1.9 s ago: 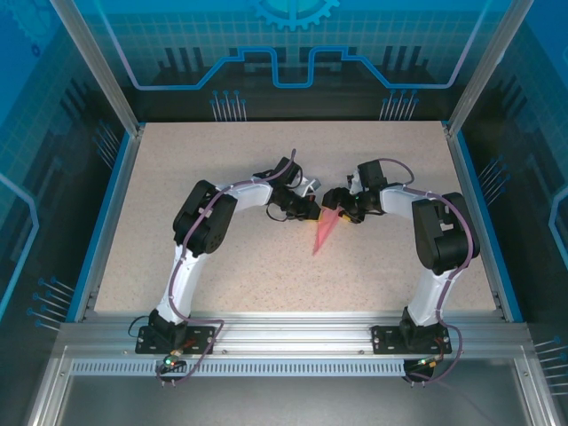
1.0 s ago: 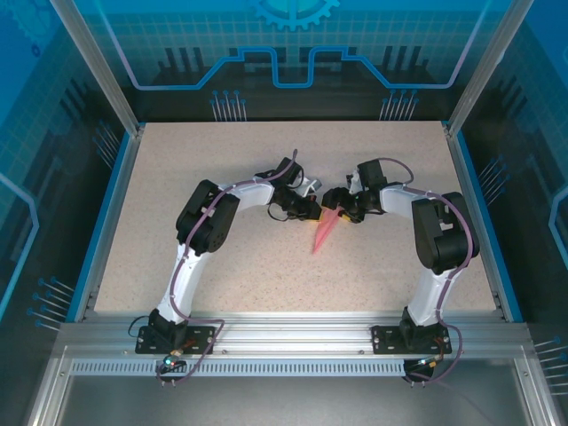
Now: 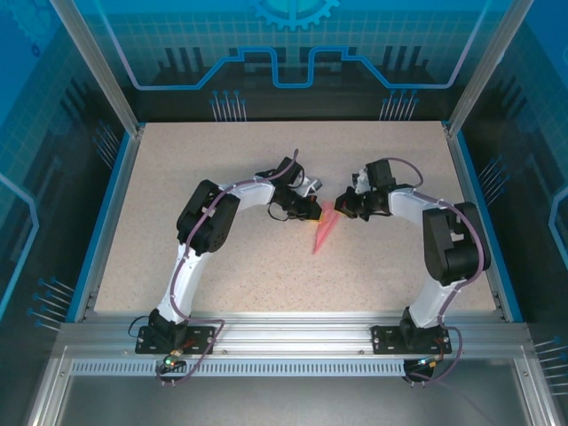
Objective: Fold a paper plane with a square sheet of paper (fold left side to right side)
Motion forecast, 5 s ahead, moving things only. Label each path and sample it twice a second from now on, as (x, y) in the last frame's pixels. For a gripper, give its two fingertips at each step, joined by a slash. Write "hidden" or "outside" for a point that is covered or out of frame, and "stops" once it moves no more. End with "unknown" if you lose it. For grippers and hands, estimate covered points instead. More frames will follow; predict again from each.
robot's left gripper: (321, 221)/(321, 220) (321, 221)/(321, 220) (321, 221)/(321, 221) (320, 220)/(322, 220) (314, 215)/(317, 215) (326, 233)/(329, 233) (325, 236)/(329, 236) (322, 239)/(326, 239) (321, 241)/(323, 240) stops
robot's right gripper: (334, 209)/(334, 209) (332, 213)/(332, 213) (334, 217)/(334, 217) (335, 218)/(335, 218) (335, 219)/(335, 219) (335, 219)/(335, 219) (335, 219)/(335, 219) (335, 219)/(335, 219) (335, 219)/(335, 219) (337, 215)/(337, 215) (328, 225)/(328, 225)

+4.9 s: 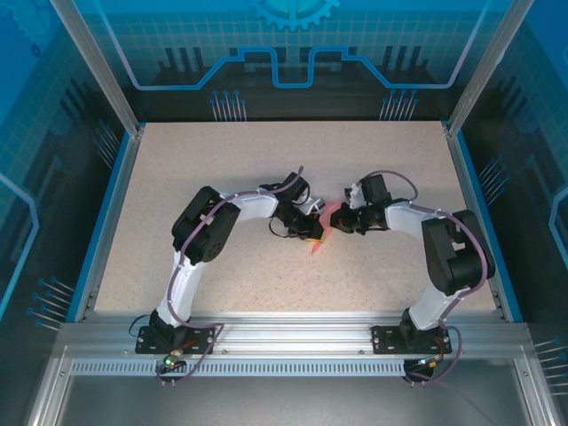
robot's right gripper: (329, 224)/(329, 224) (325, 229)/(325, 229) (326, 229)/(326, 229) (335, 221)/(335, 221) (338, 217)/(338, 217) (340, 214)/(340, 214) (346, 203)/(346, 203) (337, 207)/(337, 207) (322, 220)/(322, 220) (332, 219)/(332, 219) (342, 213)/(342, 213)

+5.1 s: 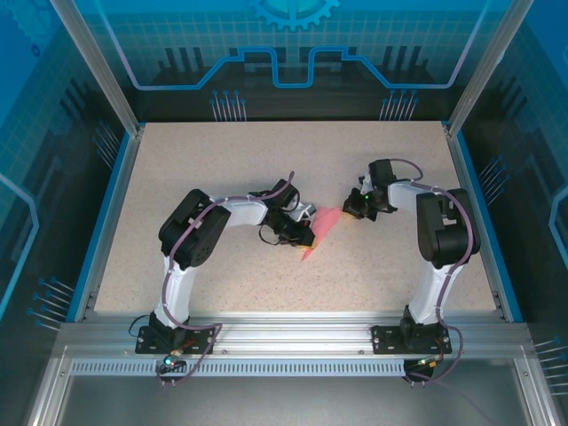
robot's left gripper: (312, 247)/(312, 247) (312, 248)/(312, 248) (312, 248)/(312, 248) (310, 243)/(313, 243) (313, 251)/(316, 251) (312, 255)/(316, 255) (310, 254)/(313, 255) (309, 254)/(312, 255) (307, 256)/(310, 256) (301, 260)/(303, 260) (292, 261)/(295, 261)
robot's right gripper: (344, 212)/(344, 212) (343, 209)/(343, 209) (319, 224)/(319, 224) (320, 227)/(320, 227) stops

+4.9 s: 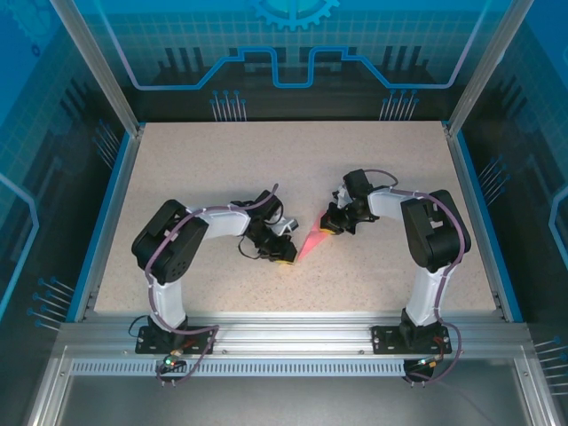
robot's left gripper: (292, 263)/(295, 263) (304, 248)/(307, 248) (304, 254)/(305, 254) (304, 254)/(304, 254) (304, 254)/(304, 254) (305, 254)/(305, 254) stops
robot's right gripper: (321, 230)/(321, 230) (321, 230)/(321, 230) (326, 225)/(326, 225) (314, 241)/(314, 241) (311, 245)/(311, 245) (315, 244)/(315, 244) (329, 234)/(329, 234) (344, 224)/(344, 224) (332, 227)/(332, 227) (332, 225)/(332, 225) (338, 226)/(338, 226)

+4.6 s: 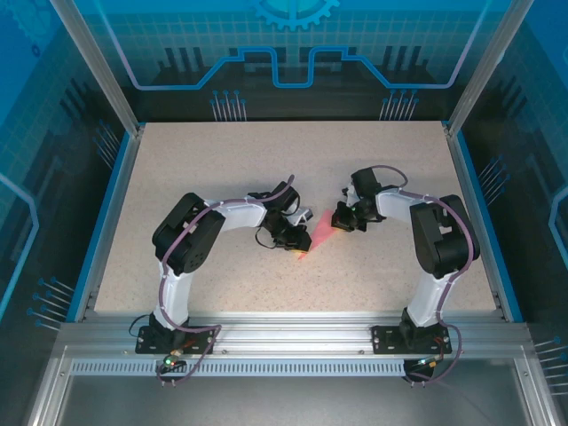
robot's right gripper: (333, 226)/(333, 226) (340, 224)/(340, 224) (343, 222)/(343, 222) (347, 220)/(347, 220) (350, 218)/(350, 218) (343, 217)/(343, 217) (343, 224)/(343, 224) (345, 227)/(345, 227) (346, 227)/(346, 227) (342, 223)/(342, 223) (337, 223)/(337, 223)

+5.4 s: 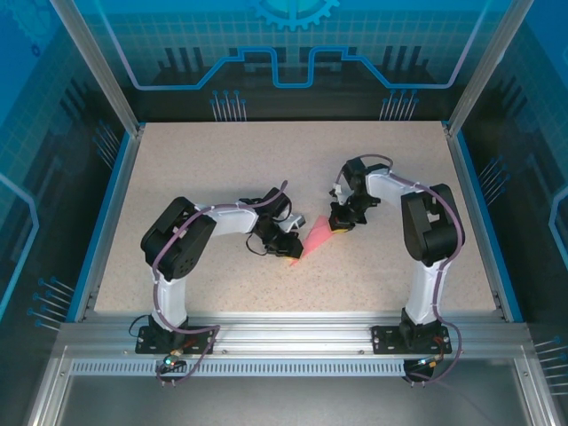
pink folded paper: (318, 235) (317, 235) (317, 236) (317, 236) (316, 237) (315, 238) (315, 239) (314, 240) (307, 240) (300, 241) (295, 241)
robot's left gripper: (296, 259)/(299, 259) (296, 259)/(299, 259) (295, 259)/(298, 259) (295, 259)/(297, 260) (289, 252)/(300, 252) (255, 223)/(276, 222) (239, 222)/(264, 218) (238, 222)/(263, 219) (238, 223)/(263, 219) (231, 212)/(257, 208) (228, 208)/(255, 203)
robot's right gripper: (333, 232)/(333, 232) (337, 231)/(337, 231) (342, 232)/(342, 232) (349, 228)/(349, 228) (349, 218)/(357, 219) (318, 225)/(334, 232) (307, 234)/(321, 242) (311, 237)/(321, 242) (319, 241)/(319, 241) (303, 228)/(303, 228) (314, 242)/(314, 242)

